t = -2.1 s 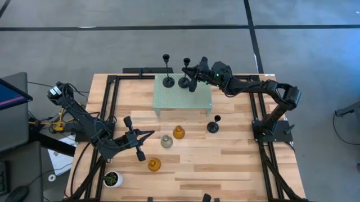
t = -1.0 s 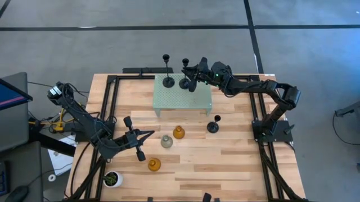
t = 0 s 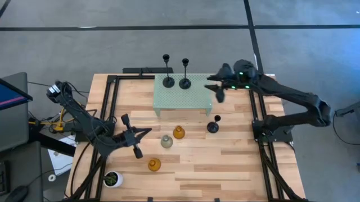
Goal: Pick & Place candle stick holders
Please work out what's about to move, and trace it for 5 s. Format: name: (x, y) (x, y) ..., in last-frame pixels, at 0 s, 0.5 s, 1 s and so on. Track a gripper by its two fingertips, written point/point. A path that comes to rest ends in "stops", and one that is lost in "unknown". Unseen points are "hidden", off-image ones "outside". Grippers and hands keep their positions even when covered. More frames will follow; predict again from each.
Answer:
short black candlestick: (214, 125) (214, 125) (214, 125) (214, 125) (214, 125) (214, 125) (212, 120) (208, 106) (204, 92) (201, 82) (200, 75)
robot's left gripper: (151, 128)/(151, 128) (145, 135)/(145, 135) stops
robot's right gripper: (205, 86)/(207, 80) (224, 109)/(224, 105) (223, 123)/(223, 120) (221, 126)/(222, 122) (217, 127)/(217, 120) (213, 124)/(213, 121) (213, 122)/(213, 121) (210, 115)/(210, 115) (202, 94)/(202, 94) (200, 78)/(200, 78) (200, 71)/(200, 71)

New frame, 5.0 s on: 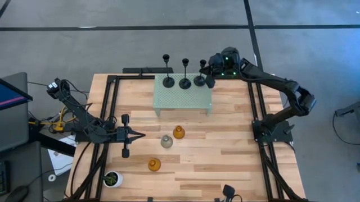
robot's right gripper: (200, 71)/(200, 71) (200, 72)/(201, 72) (199, 74)/(201, 70) (213, 77)/(216, 71) (222, 108)/(222, 106) (213, 126)/(213, 126) (204, 133)/(204, 133) (193, 138)/(193, 138) (183, 141)/(183, 133) (179, 136)/(181, 125) (178, 135)/(179, 125)

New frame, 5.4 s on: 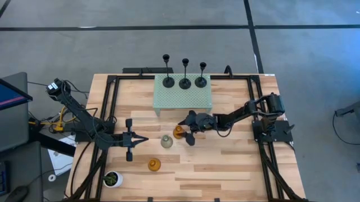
amber glass candle holder: (179, 132) (174, 131) (172, 129) (173, 129) (173, 129) (173, 129) (173, 129) (173, 129) (173, 129) (173, 129) (178, 132)
robot's left gripper: (148, 139)/(148, 139) (148, 139)/(148, 139) (148, 142)/(148, 143) (149, 148)/(149, 149) (150, 149)/(150, 149) (150, 149)/(150, 149) (150, 149)/(150, 149) (150, 149)/(150, 149) (157, 136)/(157, 136) (165, 124)/(165, 124) (176, 125)/(176, 125)
robot's right gripper: (176, 134)/(178, 125) (178, 131)/(178, 129) (179, 134)/(179, 134) (179, 136)/(179, 136) (180, 139)/(180, 139) (179, 140)/(179, 140) (179, 139)/(179, 139) (179, 138)/(179, 138) (181, 137)/(181, 137) (189, 134)/(189, 134) (192, 133)/(192, 133)

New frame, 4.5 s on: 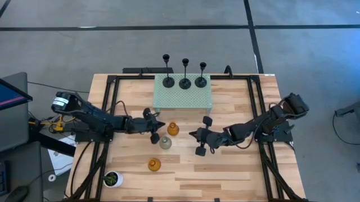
medium black candlestick: (185, 76) (190, 75) (193, 74) stops
short black candlestick: (201, 76) (206, 74) stops
tall black candlestick: (168, 74) (173, 74) (175, 74) (175, 74) (175, 74) (175, 74) (175, 74) (175, 73) stops
green perforated shelf: (182, 93) (188, 91) (191, 90) stops
amber glass candle holder: (173, 129) (178, 132) (181, 133) (183, 131) stops
grey-green glass candle holder: (165, 143) (171, 142) (173, 142) (174, 138) stops
robot's left gripper: (165, 124)/(165, 124) (176, 125)/(176, 125) (178, 126)/(178, 126) (170, 117)/(170, 117) (167, 113)/(167, 113) (171, 116)/(171, 116) (175, 112)/(175, 112) (172, 109)/(172, 109) (169, 107)/(169, 107) stops

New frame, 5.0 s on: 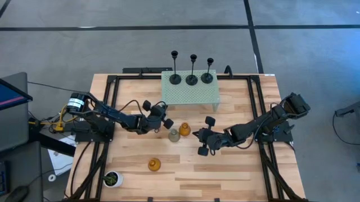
grey-green glass candle holder: (174, 136) (174, 136) (174, 136) (175, 139) (176, 146) (177, 153) (177, 155) stops
robot's left gripper: (167, 105)/(167, 105) (172, 121)/(172, 121) (174, 120)/(174, 120) (176, 124)/(176, 124) (176, 140)/(176, 140) (175, 133)/(175, 133) (182, 126)/(182, 126) (184, 130)/(184, 130) (170, 133)/(170, 133) (165, 137)/(165, 137) (165, 137)/(165, 137)
robot's right gripper: (193, 133)/(193, 133) (193, 133)/(193, 133) (195, 137)/(195, 137) (195, 136)/(195, 136) (195, 136)/(195, 136) (195, 136)/(195, 136) (196, 136)/(196, 136) (201, 134)/(201, 134) (197, 134)/(197, 134) (197, 129)/(197, 128) (193, 132)/(194, 123)

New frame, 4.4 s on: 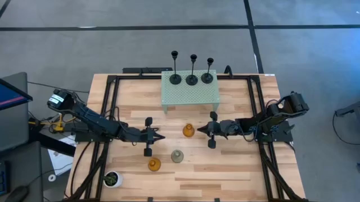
amber glass candle holder: (188, 130) (188, 130) (188, 130) (188, 130) (196, 120) (204, 110) (208, 97) (209, 91) stops
robot's right gripper: (197, 129)/(197, 129) (195, 132)/(196, 124) (187, 132)/(188, 123) (186, 130)/(187, 124) (187, 129)/(188, 124) (202, 111)/(203, 107) (208, 93)/(210, 89) (207, 89)/(209, 86) (206, 88)/(208, 85) (204, 88)/(209, 80) (208, 89)/(213, 80)

